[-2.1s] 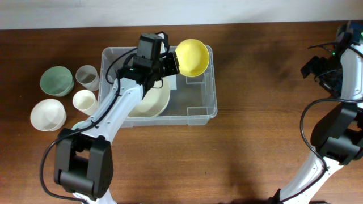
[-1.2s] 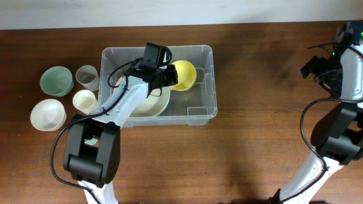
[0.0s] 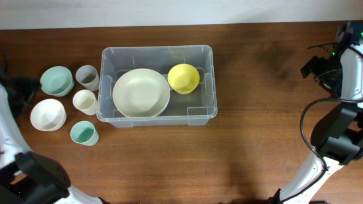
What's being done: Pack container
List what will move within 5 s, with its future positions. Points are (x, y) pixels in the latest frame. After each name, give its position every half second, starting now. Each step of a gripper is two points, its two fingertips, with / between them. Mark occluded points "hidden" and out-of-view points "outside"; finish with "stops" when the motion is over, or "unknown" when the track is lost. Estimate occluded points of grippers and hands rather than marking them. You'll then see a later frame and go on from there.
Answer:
white bowl: (48, 115) (48, 115) (48, 115) (46, 115) (42, 96) (74, 12) (185, 41) (186, 59) (187, 70) (186, 76) (185, 77)
robot's left gripper: (21, 123)/(38, 94) (41, 147)/(49, 120) (44, 145)/(51, 120) (49, 132)/(49, 132) (14, 115)/(14, 115) (75, 23)/(75, 23) (178, 54)/(178, 54) (174, 65)/(174, 65) (172, 70)/(172, 70) (169, 73)/(174, 73) (136, 49)/(159, 44)

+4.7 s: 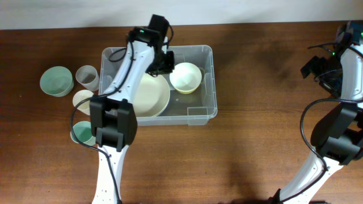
mint green bowl: (57, 81) (57, 81) (57, 81) (57, 81) (57, 81) (40, 72) (59, 52) (125, 26) (159, 48) (187, 66) (187, 69)
robot's left gripper: (162, 71)/(171, 70) (99, 36)/(127, 27) (27, 81)/(45, 56) (42, 104)/(55, 81) (52, 112)/(62, 93) (53, 101)/(53, 101) (22, 47)/(22, 47) (132, 33)/(132, 33) (173, 50)/(173, 50) (174, 65)/(174, 65) (173, 65)/(175, 65)

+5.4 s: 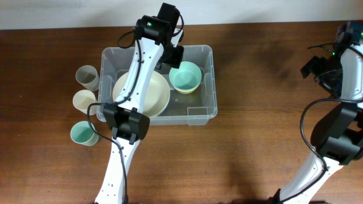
grey cup: (88, 78) (88, 78) (88, 78) (88, 78) (88, 78) (88, 76) (54, 62) (105, 41) (174, 63) (185, 82) (182, 90)
robot's left gripper: (168, 62)/(180, 64) (104, 42)/(134, 40) (57, 58)/(86, 48) (68, 74)/(94, 63) (67, 85)/(91, 73) (79, 78)/(80, 78) (44, 65)/(44, 65) (107, 37)/(107, 37) (167, 62)/(167, 62) (175, 78)/(175, 78) (175, 85)/(175, 85)

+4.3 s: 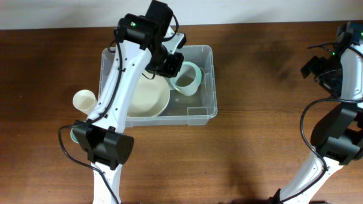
grey cup: (185, 79) (183, 87) (181, 95) (180, 100) stops
cream cup: (85, 102) (85, 102) (85, 102) (85, 102) (85, 102) (85, 102) (84, 100) (81, 98) (99, 93) (146, 86) (184, 82)
robot's left gripper: (176, 75)/(176, 75) (175, 83)/(175, 83) (172, 89)/(172, 89) (169, 87)/(176, 89) (115, 40)/(147, 43) (52, 68)/(82, 55) (62, 112)/(87, 96) (73, 117)/(86, 108) (55, 75)/(55, 74) (166, 53)/(166, 53) (175, 83)/(176, 84)

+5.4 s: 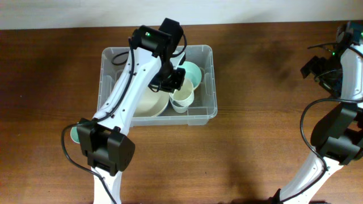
mint green cup: (85, 133) (85, 133) (85, 133) (85, 133) (85, 133) (85, 133) (85, 133) (83, 131) (103, 91) (157, 60) (180, 90)
robot's left gripper: (174, 91)/(174, 91) (170, 89)/(171, 89) (165, 90)/(173, 92) (133, 69)/(162, 71) (63, 96)/(96, 80) (51, 158)/(71, 129) (67, 156)/(83, 130) (79, 144)/(80, 142) (46, 80)/(46, 80) (167, 75)/(167, 75) (170, 89)/(171, 89)

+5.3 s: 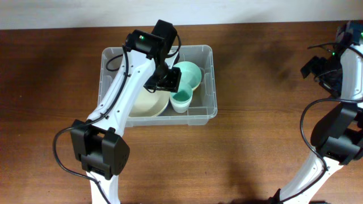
robot's left gripper: (161, 88)/(178, 91) (125, 83)/(157, 83) (95, 115)/(131, 110) (96, 130)/(131, 126) (95, 110)/(128, 117) (95, 124)/(128, 131) (98, 126)/(129, 131) stops
robot's right gripper: (305, 78)/(327, 96) (305, 78)/(327, 96) (305, 78)/(327, 96) (305, 78)/(327, 96) (305, 78)/(327, 96) (305, 78)/(327, 96) (305, 78)/(327, 96) (305, 78)/(327, 96) (305, 78)/(327, 96) (307, 68)/(329, 86) (285, 26)/(315, 34)

